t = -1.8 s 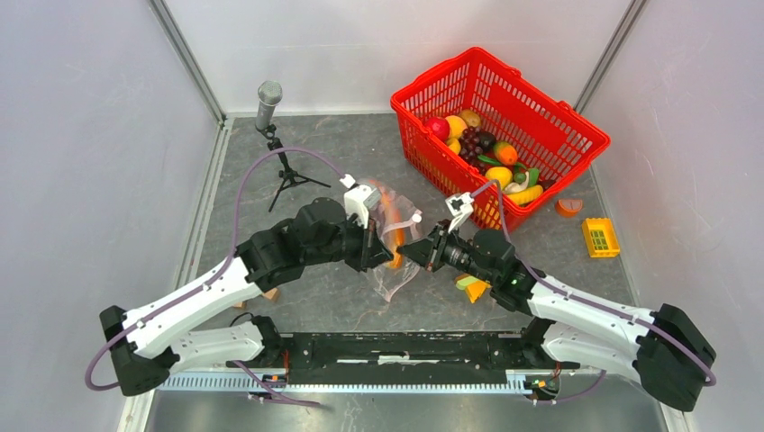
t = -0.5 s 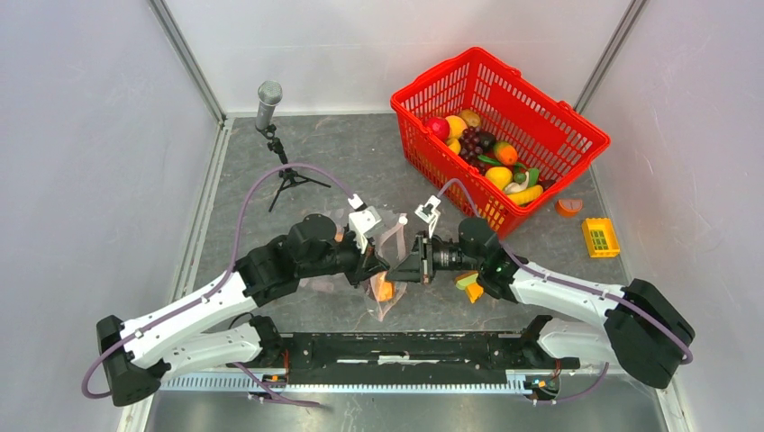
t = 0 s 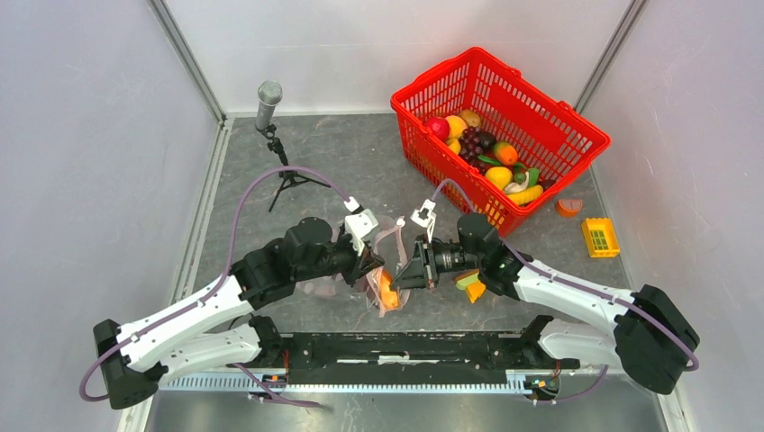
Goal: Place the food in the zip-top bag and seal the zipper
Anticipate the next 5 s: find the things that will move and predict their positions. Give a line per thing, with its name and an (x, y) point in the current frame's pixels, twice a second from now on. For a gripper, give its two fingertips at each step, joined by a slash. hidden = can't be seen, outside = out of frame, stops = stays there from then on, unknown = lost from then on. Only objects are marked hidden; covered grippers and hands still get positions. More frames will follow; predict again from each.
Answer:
red plastic basket: (497, 138) (497, 138) (497, 138) (497, 138) (497, 138) (496, 139) (493, 145) (487, 154) (482, 162) stops
orange toy carrot: (378, 279) (368, 279) (360, 270) (358, 273) stops
green leafy vegetable: hidden hidden hidden hidden hidden hidden hidden hidden (439, 184) (443, 184) (468, 172)
purple grape bunch: (473, 149) (473, 149) (473, 149) (473, 149) (473, 149) (472, 149) (470, 152) (465, 168) (461, 183) (464, 186) hidden
yellow pear: (498, 178) (498, 178) (498, 178) (498, 178) (498, 178) (497, 180) (492, 189) (485, 197) (478, 203) stops
yellow-orange peach: (455, 126) (455, 126) (455, 126) (455, 126) (455, 126) (455, 127) (454, 130) hidden hidden hidden (452, 142)
yellow banana: (452, 146) (452, 146) (452, 146) (452, 146) (452, 146) (452, 147) (448, 153) hidden hidden (436, 160) (442, 166)
orange-green mango: (505, 153) (505, 153) (505, 153) (505, 153) (505, 153) hidden hidden hidden (491, 184) (493, 184) (499, 183)
robot's left gripper: (383, 260)/(383, 260) (397, 269)/(397, 269) (393, 267)/(393, 267) (374, 257)/(374, 257) (376, 263)/(376, 263) (375, 261)/(375, 261) (372, 261)/(372, 261) stops
robot's right gripper: (391, 287)/(391, 286) (381, 282)/(381, 282) (379, 279)/(382, 277) (387, 271)/(397, 259) (435, 193)/(459, 184) (483, 144)/(514, 141) (461, 180)/(486, 172) (434, 180)/(459, 166) (428, 191)/(446, 176) (443, 185)/(445, 184) (479, 156)/(481, 156)

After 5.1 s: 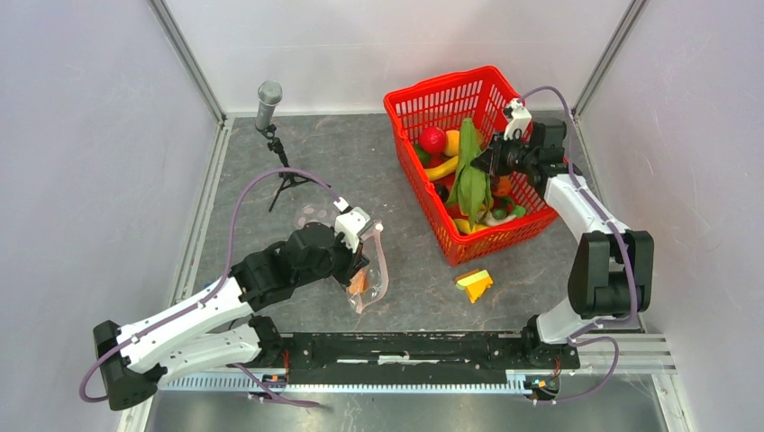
green leafy vegetable: (470, 174) (476, 148) (480, 182) (474, 193) (471, 195) (485, 174) (480, 184) (450, 228) (420, 273) (404, 290) (401, 289)
purple grape bunch: hidden hidden (503, 195) (494, 190) (490, 189) (482, 187) stops
yellow pear: (479, 206) (474, 201) (472, 204) hidden (461, 208) stops
orange-green mango: (500, 183) (498, 183) hidden hidden hidden hidden hidden hidden (491, 171) stops
robot's left gripper: (367, 260)/(367, 260) (366, 260)/(366, 260) (369, 262)/(369, 262) (371, 263)/(371, 263) (371, 263)/(371, 263) (369, 263)/(369, 263) (368, 263)/(368, 263) (363, 253)/(363, 253) (355, 249)/(355, 249) (370, 264)/(370, 264) (382, 272)/(382, 272)
robot's right gripper: (474, 162)/(476, 162) (481, 136)/(485, 134) (482, 172)/(488, 171) (454, 175)/(473, 169) (449, 191)/(467, 182) (473, 151)/(480, 148) (463, 169)/(468, 166) (423, 237)/(425, 233) (401, 281)/(405, 278) (386, 270)/(390, 267) (373, 264)/(385, 258)

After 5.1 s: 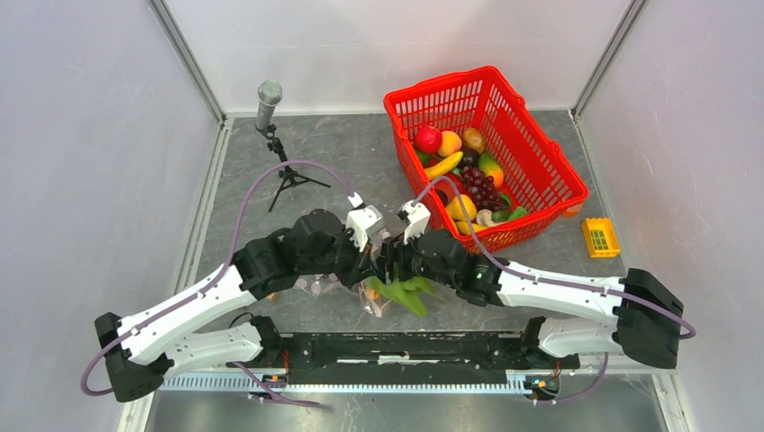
clear zip-top bag: (346, 267) (349, 265) (356, 258) (362, 253) stops
green leafy vegetable: (400, 289) (387, 286) (384, 284) (380, 282) (377, 278) (376, 274) stops
robot's right gripper: (367, 266)/(386, 255) (384, 290)/(401, 270) (383, 296)/(385, 294) (380, 278)/(381, 278) (374, 275)/(374, 274) (368, 284)/(373, 274) (381, 277)/(395, 251) (434, 176)/(467, 163) (465, 184)/(495, 177) (464, 193)/(486, 188) (476, 175)/(476, 175)

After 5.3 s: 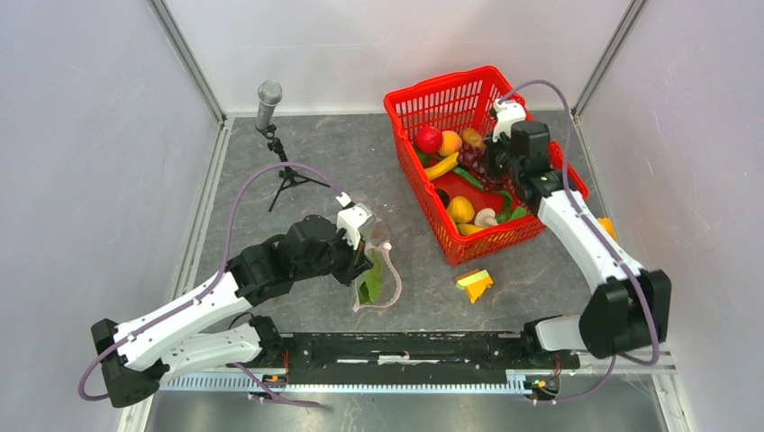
purple grape bunch: (480, 166) (476, 158) (459, 177) (449, 217) (442, 254) (424, 273) (403, 281) (400, 273) (399, 266) (392, 254) (384, 255)
robot's left gripper: (371, 263)/(371, 263) (372, 263)/(372, 263) (377, 261)/(377, 261) (377, 256)/(377, 256) (376, 250)/(376, 250) (377, 244)/(377, 244) (379, 255)/(379, 255) (381, 254)/(381, 254) (386, 252)/(386, 252) (379, 241)/(379, 241) (371, 242)/(371, 242)
robot's right gripper: (484, 158)/(484, 158) (485, 148)/(485, 148) (470, 173)/(470, 173) (452, 205)/(452, 205) (445, 234)/(445, 234) (418, 266)/(418, 266) (394, 264)/(394, 264) (384, 257)/(384, 257) (389, 236)/(389, 236) (386, 229)/(386, 229) (368, 243)/(383, 227)

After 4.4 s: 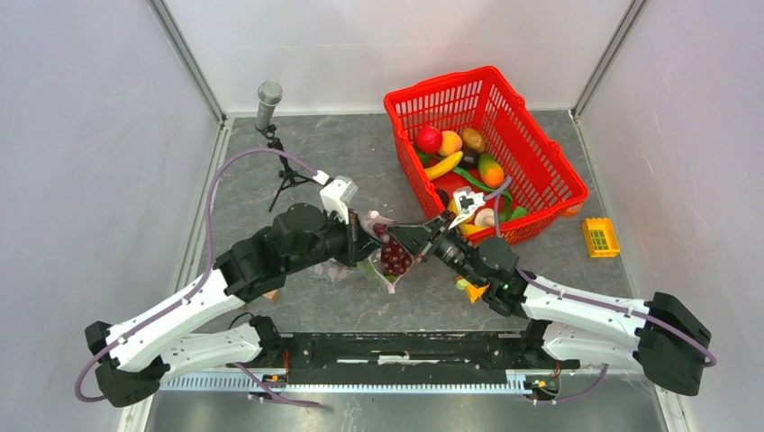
clear zip-top bag: (363, 254) (351, 263) (345, 267) (346, 265) (346, 264) (344, 254) (339, 248) (333, 267) (336, 271) stops
orange toy carrot: hidden hidden (315, 282) (313, 279) (313, 279) (335, 269) (360, 261) (340, 279) stops
green leafy vegetable: (372, 266) (359, 275) (357, 278) (351, 277) (349, 276) (350, 271) (346, 270) (330, 285) stops
purple grape bunch: (393, 253) (384, 256) (379, 247) (378, 254) (376, 254) (358, 250) (330, 249) (321, 262) (325, 262) stops
robot's left gripper: (381, 242)/(381, 242) (372, 241)/(372, 241) (363, 235)/(363, 235) (357, 238)/(357, 238) (356, 238)/(356, 238) (324, 227)/(324, 227) (317, 233)/(317, 233) (324, 235)/(324, 235) (332, 239)/(332, 239) (339, 243)/(339, 243) (338, 242)/(338, 242)
robot's right gripper: (388, 226)/(388, 226) (366, 241)/(379, 228) (380, 252)/(394, 229) (396, 248)/(405, 241) (395, 253)/(395, 252) (385, 226)/(385, 226) (366, 219)/(366, 219) (380, 231)/(384, 227) (409, 184)/(431, 172) (473, 163)/(500, 157) (454, 213)/(477, 202)

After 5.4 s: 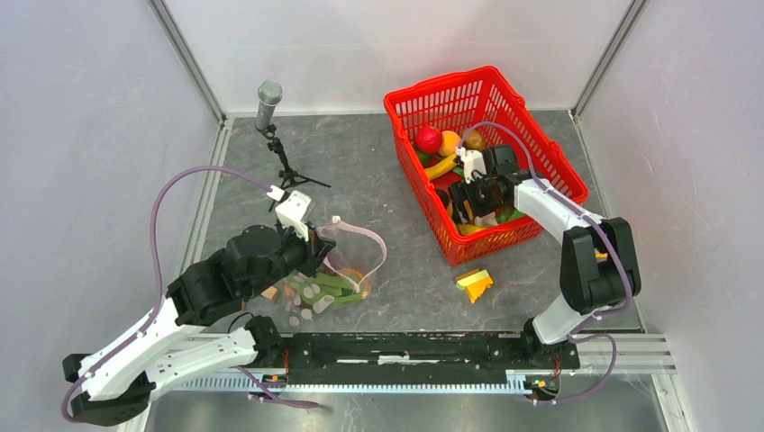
clear zip-top bag: (335, 272) (335, 272) (335, 272) (336, 273) (337, 273) (339, 274) (342, 274) (343, 280) (346, 279) (348, 280) (353, 272)
orange toy carrot: (338, 282) (338, 282) (338, 282) (339, 283) (340, 284) (340, 285) (339, 287) (341, 290) (345, 292) (348, 292) (352, 290)
green leafy vegetable: (328, 289) (328, 289) (328, 289) (329, 289) (330, 290) (332, 290) (335, 290) (339, 291) (342, 292) (346, 292) (351, 290)
yellow pear: (461, 208) (461, 207) (457, 197) (462, 187) (467, 178) (445, 195) (404, 234) (377, 256) (370, 260) (365, 261) (363, 271)
robot's left gripper: (334, 241)/(334, 241) (334, 242)/(334, 242) (334, 242)/(334, 242) (337, 242)/(337, 242) (342, 242)/(342, 242) (347, 243)/(347, 243) (354, 243)/(354, 243) (364, 248)/(364, 248) (369, 250)/(369, 250) (369, 250)/(369, 250) (348, 240)/(348, 240)
robot's right gripper: (454, 220)/(476, 210) (451, 218)/(473, 209) (458, 207)/(475, 200) (466, 191)/(485, 184) (467, 189)/(486, 182) (440, 208)/(455, 193) (405, 250)/(415, 228) (381, 271)/(392, 250) (375, 273)/(385, 251) (368, 273)/(378, 252) (370, 275)/(381, 241)

